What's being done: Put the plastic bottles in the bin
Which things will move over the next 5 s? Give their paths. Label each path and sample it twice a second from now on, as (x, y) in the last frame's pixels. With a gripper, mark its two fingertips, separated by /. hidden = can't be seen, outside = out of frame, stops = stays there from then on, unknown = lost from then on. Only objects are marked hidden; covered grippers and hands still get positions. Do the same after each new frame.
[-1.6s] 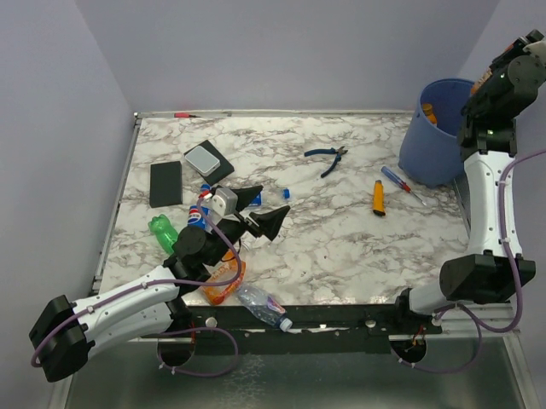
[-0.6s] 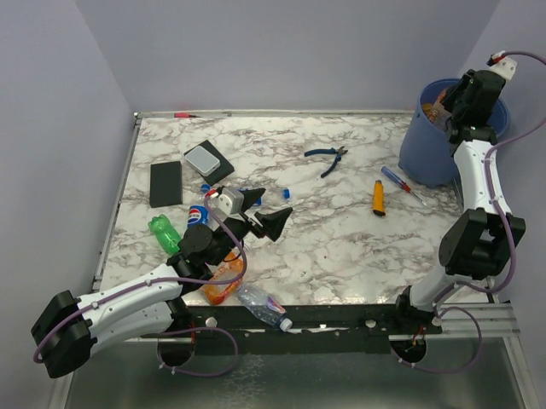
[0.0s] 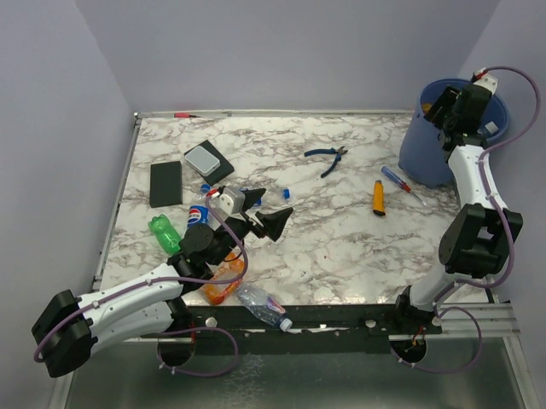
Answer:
clear Pepsi bottle: (258, 198) (258, 198) hidden hidden hidden hidden hidden hidden (308, 226) (314, 230) (326, 233)
robot's left gripper: (267, 190)/(292, 208) (266, 188)/(292, 206) (254, 183)/(284, 192) (261, 178)/(280, 200) (244, 183)/(258, 205) (249, 186)/(259, 201) (257, 170)/(267, 181) (292, 201)/(306, 204) (301, 229)/(316, 229) (291, 241)/(314, 242) (307, 245)/(332, 253)
robot's right gripper: (433, 109)/(452, 119) (446, 49)/(470, 67) (345, 159)/(363, 165) (349, 206)/(366, 209) (350, 219)/(366, 222) (351, 222)/(367, 225) (353, 220)/(369, 223) (357, 216)/(374, 222) stops

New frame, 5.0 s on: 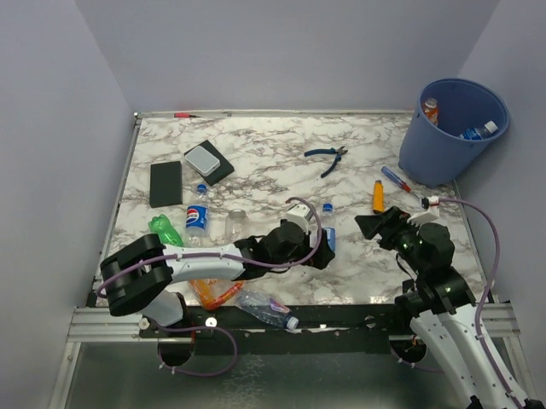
clear Pepsi bottle: (328, 233) (340, 236) (346, 237) (340, 235) (335, 234) (334, 235) (322, 231) (320, 231) (322, 233) (376, 161) (408, 120)
robot's left gripper: (308, 245)/(333, 254) (301, 246)/(328, 257) (305, 241)/(332, 249) (313, 249)/(339, 257) (324, 247)/(348, 257) (324, 249)/(338, 257) (310, 243)/(322, 253) (314, 242)/(323, 255) (315, 238)/(329, 259) (257, 181)/(291, 198) (233, 191)/(268, 204)
robot's right gripper: (357, 217)/(374, 224) (357, 221)/(373, 228) (342, 237)/(357, 247) (335, 239)/(345, 252) (355, 218)/(368, 232) (361, 210)/(375, 224) (358, 191)/(374, 198) (338, 189)/(348, 194) (335, 192)/(338, 193) (394, 133)/(401, 133) (452, 54)/(465, 59)

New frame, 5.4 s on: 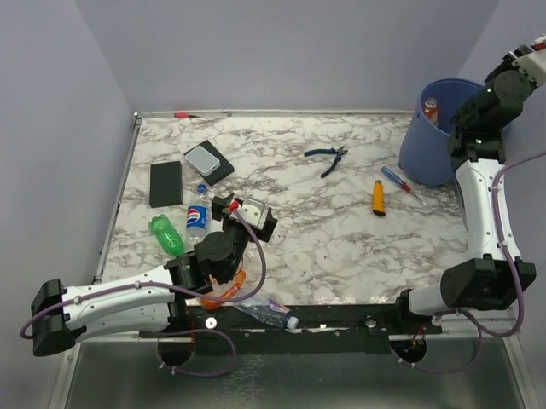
clear jar with silver lid: hidden hidden hidden hidden hidden hidden (236, 228) (236, 228) (250, 209) (263, 201) (270, 208)
robot's left gripper: (236, 194)/(269, 207) (238, 195)/(271, 209) (242, 195)/(274, 211) (243, 197)/(275, 212) (242, 197)/(274, 212) (223, 193)/(255, 198) (223, 214)/(252, 216) (226, 225)/(252, 228) (238, 218)/(258, 220) (287, 195)/(298, 212) (286, 206)/(296, 227)
robot's right gripper: (524, 57)/(534, 65) (480, 97)/(488, 102) (456, 108)/(473, 119) (470, 76)/(495, 95) (399, 98)/(416, 107) (332, 212)/(347, 215) (331, 227)/(345, 230) (329, 229)/(343, 232) (324, 226)/(337, 227) (313, 203)/(321, 196) (276, 210)/(291, 198)

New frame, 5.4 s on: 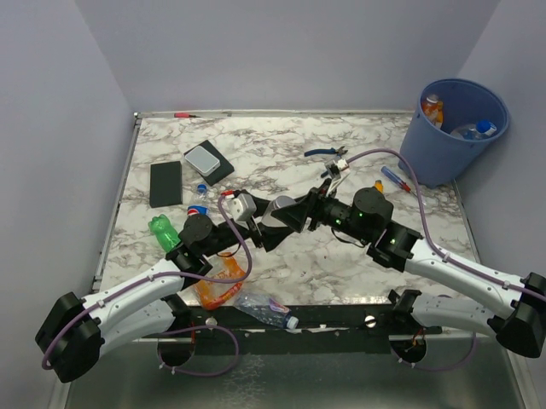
clear jar with silver lid: (276, 215) (275, 214) (276, 214) (276, 216) (277, 216) (281, 218) (288, 220) (348, 165) (416, 101) hidden hidden
robot's left gripper: (285, 205)/(296, 226) (283, 202)/(295, 223) (284, 205)/(296, 226) (284, 207)/(296, 227) (284, 207)/(296, 227) (284, 210)/(296, 230) (281, 202)/(298, 231) (275, 197)/(293, 225) (268, 193)/(290, 218) stops
robot's right gripper: (275, 209)/(287, 202) (272, 206)/(284, 199) (273, 204)/(285, 198) (275, 201)/(284, 197) (273, 202)/(285, 197) (275, 203)/(284, 199) (284, 201)/(295, 198) (336, 154)/(353, 152) (451, 58)/(470, 70) (476, 50)/(491, 62) (459, 87)/(473, 96)

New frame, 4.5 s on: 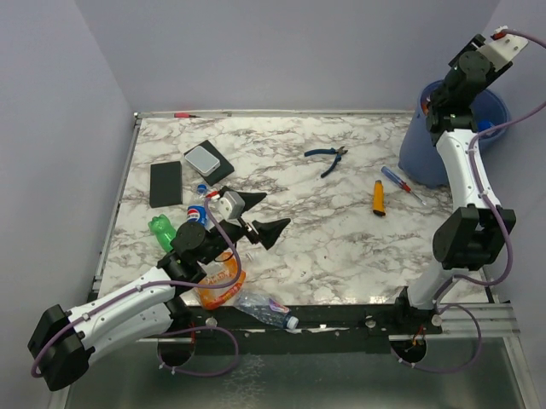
clear Pepsi bottle: (197, 216) (197, 216) (197, 216) (197, 216) (197, 216) (197, 216) (200, 216) (204, 216) (244, 186) (289, 196) (288, 200)
robot's left gripper: (268, 194)/(290, 218) (268, 194)/(290, 217) (269, 195)/(291, 218) (265, 192)/(289, 213) (227, 183)/(260, 188) (185, 195)/(215, 189) (181, 217)/(210, 213) (193, 219)/(211, 217) (211, 177)/(224, 175) (284, 204)/(292, 213) (289, 203)/(295, 215)
robot's right gripper: (476, 49)/(491, 61) (459, 86)/(473, 95) (448, 96)/(470, 108) (452, 45)/(478, 67) (329, 145)/(352, 152) (307, 222)/(327, 223) (311, 224)/(329, 226) (311, 222)/(329, 225) (316, 201)/(337, 200) (315, 190)/(333, 180) (298, 183)/(311, 177)

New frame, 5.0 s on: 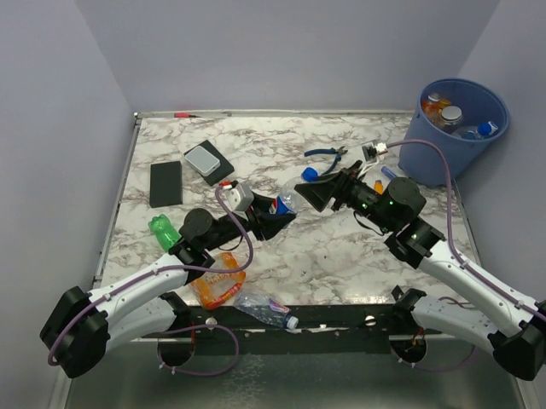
clear Pepsi bottle: (288, 199) (288, 203) (309, 185) (405, 100) hidden (478, 85) (465, 85) (467, 83) (487, 93) (468, 114) (463, 117)
robot's left gripper: (288, 203)/(295, 214) (289, 206)/(296, 217) (284, 199)/(299, 223) (261, 182)/(285, 203) (249, 180)/(276, 194) (247, 180)/(274, 193) (248, 180)/(275, 193) (247, 180)/(275, 193) (248, 181)/(275, 194) (251, 182)/(278, 196) (252, 183)/(279, 196)
robot's right gripper: (298, 184)/(312, 177) (298, 173)/(303, 170) (296, 173)/(301, 171) (424, 60)/(436, 63) (488, 25)/(498, 32) (530, 40)/(539, 48) (489, 63)/(497, 70) (497, 51)/(505, 58) (526, 60)/(535, 66) (483, 94)/(492, 99) (470, 93)/(493, 108)

